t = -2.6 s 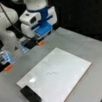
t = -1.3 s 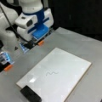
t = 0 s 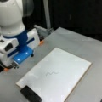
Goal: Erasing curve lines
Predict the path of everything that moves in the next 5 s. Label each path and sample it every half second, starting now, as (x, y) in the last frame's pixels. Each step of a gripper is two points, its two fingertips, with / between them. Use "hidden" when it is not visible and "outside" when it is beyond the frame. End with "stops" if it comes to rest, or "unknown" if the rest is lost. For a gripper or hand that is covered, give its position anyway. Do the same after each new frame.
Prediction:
gripper: (18, 67)/(31, 57) (13, 77)/(27, 65) (10, 86)/(24, 73) (12, 95)/(25, 81) (19, 98)/(31, 84) (22, 100)/(34, 86) (22, 100)/(34, 87) (21, 99)/(33, 87) (23, 99)/(35, 87) (25, 100)/(37, 89) (27, 100)/(38, 90)

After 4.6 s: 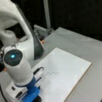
black whiteboard eraser: (31, 95) (31, 95) (31, 95) (31, 95) (31, 95) (31, 95) (31, 93) (31, 89) (33, 83) (36, 77) (37, 75)
gripper: (26, 100)/(38, 90) (27, 100)/(38, 90) outside/(38, 91) outside/(37, 91) (24, 100)/(36, 91) (26, 99)/(34, 92) (27, 98)/(34, 92) (26, 91)/(34, 86) (28, 84)/(36, 79) (31, 77)/(39, 73) (32, 75)/(40, 71)

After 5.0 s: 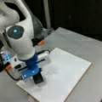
black whiteboard eraser: (37, 75) (37, 75) (39, 74) (40, 75) (40, 76) (43, 76) (48, 75) (53, 73) (58, 72) (63, 71) (68, 70)
gripper: (32, 75)/(40, 71) (32, 75)/(40, 72) (35, 73)/(42, 70) (36, 75)/(43, 72) (37, 76)/(44, 73) (40, 76)/(47, 73) (45, 74)/(51, 71) (50, 73)/(57, 70) (55, 73)/(61, 69) (60, 72)/(66, 68) (65, 70)/(72, 66)

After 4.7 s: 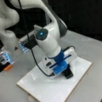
black whiteboard eraser: (66, 71) (69, 69) (60, 65) (51, 61) (46, 63) (36, 72) (34, 78) (31, 85) (32, 89) (33, 93) (34, 96)
gripper: (62, 71)/(69, 67) (66, 69)/(73, 65) (59, 68)/(66, 65) (45, 60)/(53, 57) (41, 63)/(50, 60) (30, 72)/(38, 67) (28, 79)/(36, 73) (26, 87)/(33, 80) (27, 91)/(34, 84) (30, 97)/(36, 88) (30, 100)/(36, 92)

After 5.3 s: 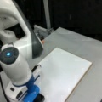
gripper: (29, 100)/(35, 92) (29, 98)/(35, 90) (29, 98)/(35, 90) (29, 98)/(35, 90) (27, 99)/(34, 91) (27, 100)/(34, 92) (27, 100)/(34, 93) (25, 100)/(36, 90) (24, 98)/(36, 86) (25, 88)/(38, 77) (35, 73)/(48, 65)

